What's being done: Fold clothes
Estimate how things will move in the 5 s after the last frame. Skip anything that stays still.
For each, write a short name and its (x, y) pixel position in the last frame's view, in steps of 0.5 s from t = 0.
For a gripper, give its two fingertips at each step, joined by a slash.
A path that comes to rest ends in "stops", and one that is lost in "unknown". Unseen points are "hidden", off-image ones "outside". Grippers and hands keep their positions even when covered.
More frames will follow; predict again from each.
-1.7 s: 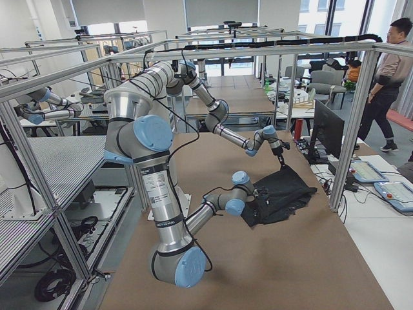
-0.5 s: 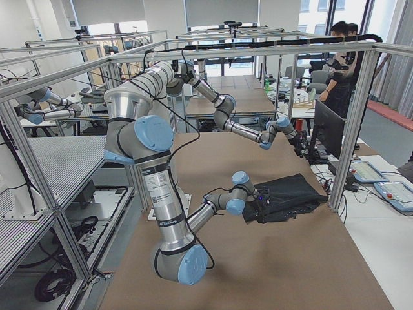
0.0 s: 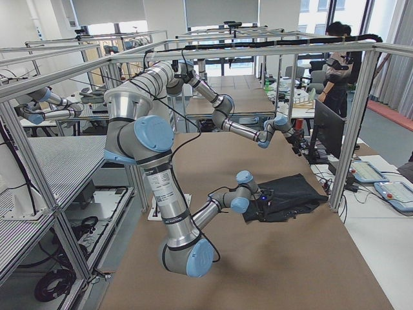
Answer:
black garment: (281, 200) (281, 200) (281, 200) (281, 200) (276, 201) (270, 203) (267, 205) (264, 207) (261, 210) (259, 210) (258, 211)
left gripper: (263, 221)/(265, 219) (260, 223)/(263, 222) (258, 225)/(261, 223) (257, 224)/(260, 223) (246, 223)/(249, 222) (235, 222)/(237, 221) (231, 223)/(233, 221) (227, 224)/(229, 223) (228, 225)/(231, 223) (238, 221)/(241, 220) (248, 217)/(251, 216)
right gripper: (299, 156)/(301, 155) (298, 157)/(300, 156) (297, 158)/(299, 156) (296, 158)/(299, 156) (296, 158)/(298, 157) (295, 158)/(297, 157) (294, 160)/(296, 159) (293, 161)/(295, 160) stops

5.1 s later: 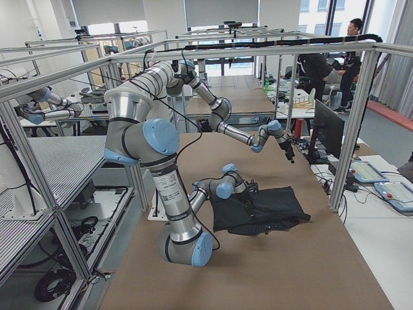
left gripper: (250, 216)/(254, 215) (257, 221)/(260, 219) (264, 226)/(267, 224) (268, 227)/(272, 225) (270, 222)/(273, 220) (272, 217)/(275, 215) (278, 218)/(281, 216) (286, 225)/(289, 223) (292, 229)/(294, 227) (279, 215)/(282, 214) (252, 215)/(255, 213)

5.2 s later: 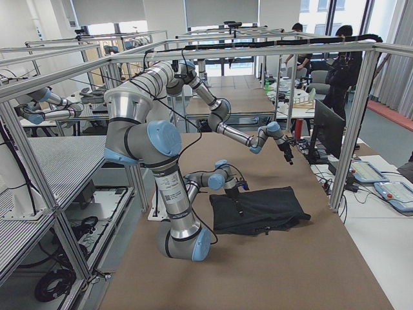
left gripper: (240, 214)/(243, 212) (232, 218)/(235, 216) (223, 221)/(226, 219) (222, 222)/(225, 220) (221, 223)/(225, 221) (220, 223)/(224, 222) (219, 224)/(223, 222) (218, 224)/(221, 223) (218, 224)/(220, 223) (216, 225)/(218, 224) (211, 228)/(214, 226)

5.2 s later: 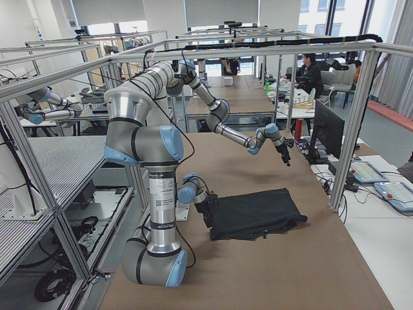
left gripper: (208, 229)/(212, 227) (215, 230)/(219, 228) (222, 231)/(226, 229) (230, 232)/(233, 230) (237, 234)/(240, 232) (244, 234)/(246, 233) (245, 231)/(248, 230) (247, 229)/(250, 227) (249, 227)/(252, 225) (258, 232)/(261, 230) (267, 237)/(270, 235)

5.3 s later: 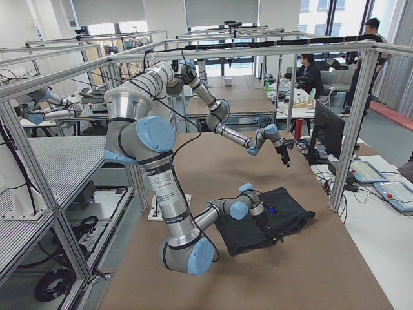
black garment: (261, 222) (261, 222) (261, 222) (261, 222) (261, 222) (261, 222) (262, 222) (267, 225) (271, 228) stops
left gripper: (274, 240)/(276, 239) (277, 235)/(280, 234) (281, 230)/(284, 228) (285, 225)/(288, 223) (285, 225)/(288, 223) (285, 225)/(289, 223) (294, 235)/(297, 233) (299, 238)/(301, 236) (303, 239)/(306, 238) (302, 234)/(305, 232) (302, 230)/(305, 228)

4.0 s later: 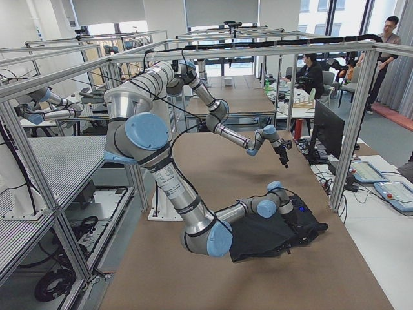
left gripper: (303, 240)/(306, 238) (302, 233)/(305, 231) (302, 230)/(305, 228) (305, 234)/(308, 232) (308, 235)/(311, 233) (310, 234)/(313, 232) (313, 233)/(316, 231) (310, 230)/(313, 229) stops
right gripper: (286, 168)/(288, 167) (285, 168)/(288, 167) (285, 168)/(288, 167) (285, 167)/(287, 166) (284, 168)/(287, 167) (283, 169)/(285, 168) (282, 170)/(284, 169) (272, 186)/(275, 184) (267, 195)/(270, 193) (266, 198)/(270, 197) (265, 201)/(269, 200)

